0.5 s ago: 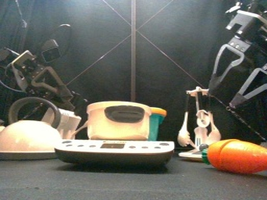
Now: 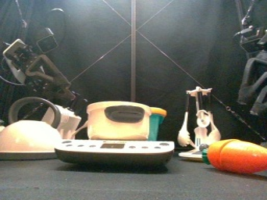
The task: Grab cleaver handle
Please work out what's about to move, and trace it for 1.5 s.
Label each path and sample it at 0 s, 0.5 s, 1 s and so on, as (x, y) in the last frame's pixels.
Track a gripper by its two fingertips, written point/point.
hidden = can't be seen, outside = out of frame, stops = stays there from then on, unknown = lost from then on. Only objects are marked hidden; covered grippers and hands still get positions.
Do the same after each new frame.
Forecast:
robot's right gripper: (243, 99)/(259, 112) (253, 132)/outside (261, 157)/outside outside

